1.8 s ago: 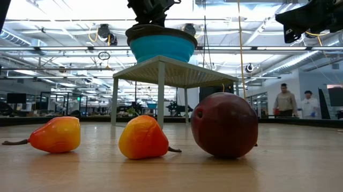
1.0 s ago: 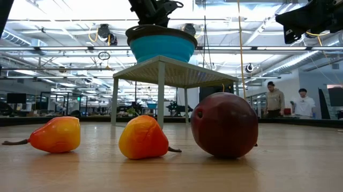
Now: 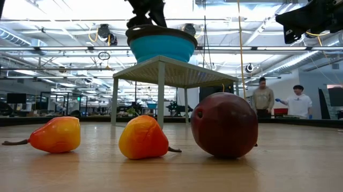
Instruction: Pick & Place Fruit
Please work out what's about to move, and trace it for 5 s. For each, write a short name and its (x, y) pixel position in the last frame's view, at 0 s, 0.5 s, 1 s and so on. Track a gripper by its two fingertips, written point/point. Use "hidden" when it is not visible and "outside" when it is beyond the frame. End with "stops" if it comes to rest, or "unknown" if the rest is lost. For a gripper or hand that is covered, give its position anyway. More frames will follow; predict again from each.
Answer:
robot's left gripper: (160, 37)/(167, 32) (152, 11)/(155, 8) (153, 5)/(153, 4) (153, 2)/(153, 2) (142, 1)/(143, 1) outside outside (82, 2)/(82, 2) (68, 14)/(68, 14) (58, 19)/(58, 19) (54, 31)/(54, 30)
robot's right gripper: (277, 20)/(277, 20) (277, 20)/(277, 20) (277, 20)/(277, 20) (277, 20)/(277, 20) (277, 20)/(277, 20) (269, 24)/(269, 24) (258, 13)/(258, 13) outside outside outside outside

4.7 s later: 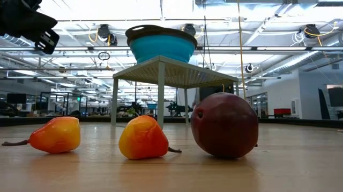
robot's left gripper: (56, 22)/(55, 22) (54, 35)/(53, 35) (50, 35)/(49, 34) (53, 31)/(52, 31) (54, 22)/(53, 22) (55, 20)/(54, 19) (58, 31)/(57, 30) (58, 31)/(58, 31) (58, 34)/(57, 33) (58, 37)/(57, 36) (58, 37)/(57, 36)
robot's right gripper: outside outside (221, 5)/(221, 5) (228, 20)/(225, 22) (223, 22)/(214, 33) (228, 40)/(215, 52) (232, 48)/(219, 60) (240, 90)/(224, 97) (244, 121)/(229, 122) (245, 131)/(231, 129) (248, 138)/(233, 135)

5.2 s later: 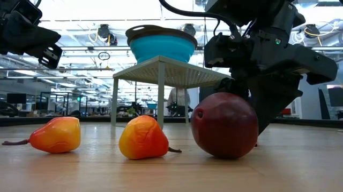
small red-orange pear: hidden hidden hidden hidden (226, 41) (210, 10) (206, 10) (192, 9) (179, 8) (173, 9) (175, 11)
robot's right gripper: (250, 139)/(235, 136) (256, 142)/(240, 138) (255, 141)/(244, 139) (248, 114)/(241, 115) (223, 33)/(218, 39) (208, 7)/(205, 15) (202, 3)/(199, 12) outside (168, 4)/(168, 2) (168, 8)/(168, 6) (169, 11)/(170, 12)

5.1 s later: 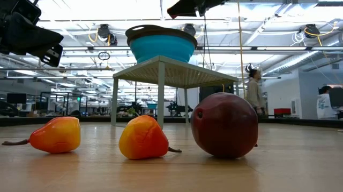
robot's right gripper: (169, 11)/(171, 12) (171, 13)/(173, 16) (173, 26)/(174, 29) (175, 37)/(176, 39) (176, 39)/(177, 41) (176, 39)/(178, 42) (175, 33)/(176, 36) (174, 23)/(174, 23) (178, 6)/(178, 6) outside outside

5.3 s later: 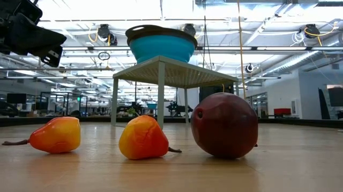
robot's right gripper: outside outside outside outside (209, 1)/(209, 1) (207, 30)/(205, 32) (216, 22)/(200, 39) (232, 27)/(198, 57) (229, 55)/(193, 80) (230, 79)/(193, 99) (243, 124)/(198, 134)

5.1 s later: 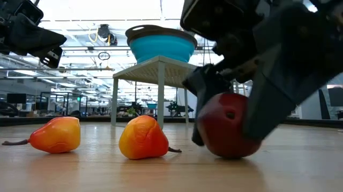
dark red round fruit: (230, 125) (231, 125) (230, 116) (224, 76) hidden hidden hidden (210, 1) (209, 2) (208, 1) hidden
robot's right gripper: (245, 127)/(201, 135) (253, 136)/(206, 140) (248, 136)/(208, 140) (234, 55)/(199, 77) outside outside outside (210, 7)/(203, 5) (208, 13)/(205, 2) (206, 9)/(205, 1) outside

